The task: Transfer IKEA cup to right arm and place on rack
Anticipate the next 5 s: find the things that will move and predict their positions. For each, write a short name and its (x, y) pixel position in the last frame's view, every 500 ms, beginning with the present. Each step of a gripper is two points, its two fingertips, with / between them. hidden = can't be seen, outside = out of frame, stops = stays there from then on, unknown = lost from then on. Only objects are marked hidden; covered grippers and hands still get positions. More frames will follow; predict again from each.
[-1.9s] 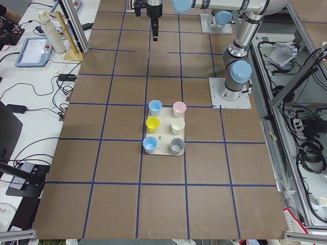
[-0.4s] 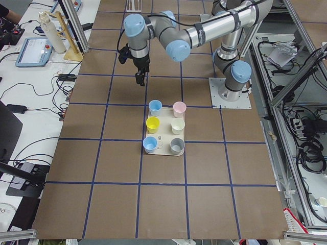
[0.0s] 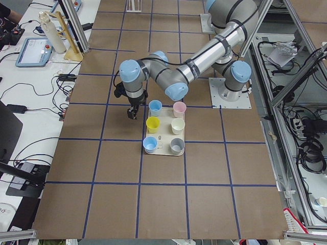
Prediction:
yellow cup: (153, 125) (153, 125) (153, 125) (153, 125) (153, 125) (153, 125) (153, 125) (152, 116) (151, 106) hidden hidden
robot's left gripper: (136, 117)/(144, 104) (140, 134)/(148, 120) (143, 133)/(151, 120) (144, 134)/(153, 122) (145, 134)/(152, 122) (147, 134)/(153, 123) (149, 131)/(152, 126) (151, 128)/(151, 128) (149, 121)/(149, 120) (150, 80)/(150, 80) (156, 46)/(156, 46)

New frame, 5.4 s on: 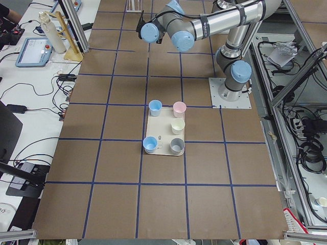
robot's left gripper: (162, 31)/(162, 31) (165, 10)/(165, 9) (165, 1)/(165, 1) outside outside outside outside outside outside (169, 4)/outside (171, 9)/outside

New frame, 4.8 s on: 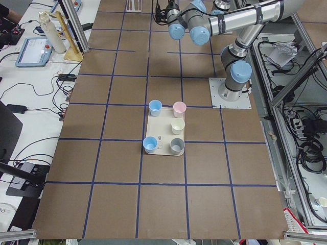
robot's left gripper: (170, 6)/outside (171, 18)/(170, 2) (163, 41)/(163, 26) (155, 42)/(156, 30) (156, 38)/(155, 27) (155, 39)/(154, 29) (156, 43)/(156, 33) (157, 44)/(157, 33) (157, 44)/(157, 33) (155, 42)/(155, 31) (153, 37)/(153, 26)

